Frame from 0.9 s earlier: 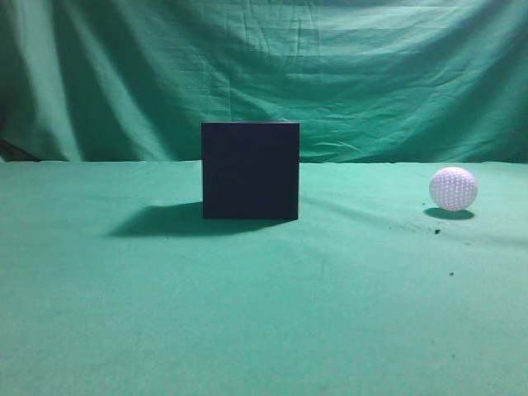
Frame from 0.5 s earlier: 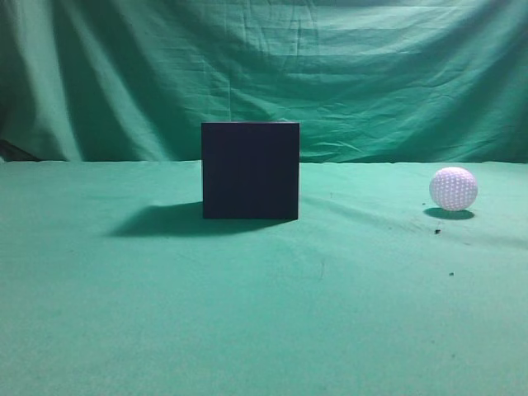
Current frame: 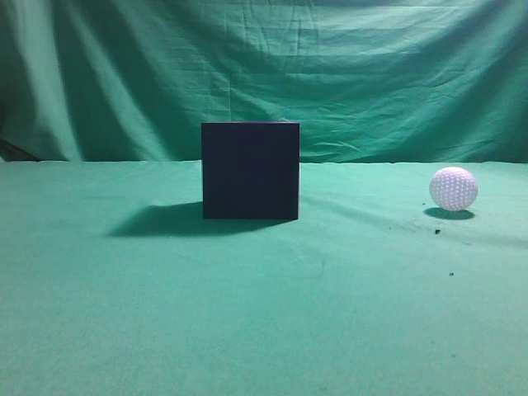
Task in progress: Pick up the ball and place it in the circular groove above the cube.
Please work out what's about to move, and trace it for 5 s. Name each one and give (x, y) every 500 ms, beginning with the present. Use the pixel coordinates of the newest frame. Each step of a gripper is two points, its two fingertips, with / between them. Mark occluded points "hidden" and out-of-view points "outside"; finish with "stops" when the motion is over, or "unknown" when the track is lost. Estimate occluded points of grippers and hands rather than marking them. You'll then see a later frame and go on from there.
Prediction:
white dimpled ball: (453, 189) (453, 189) (453, 189) (453, 189) (453, 189) (453, 189) (454, 188) (417, 121) (293, 54) (257, 90) (253, 114)
robot's right gripper: outside outside outside outside (495, 105)/(495, 105) (425, 160)/(472, 152) (419, 207)/(465, 198) (420, 172)/(447, 169) (258, 58)/(285, 64) (238, 100)/(263, 102) (226, 99)/(272, 103)

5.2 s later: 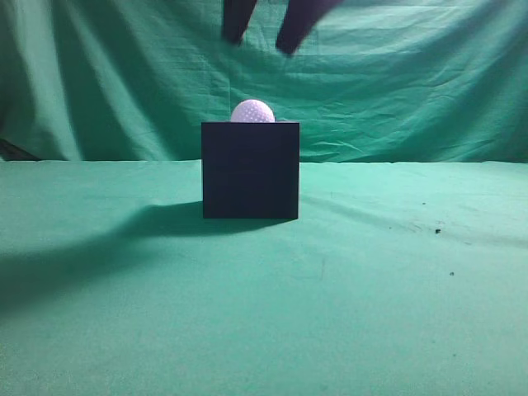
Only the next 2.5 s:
robot's right gripper: (236, 46)/(275, 53) outside outside stops

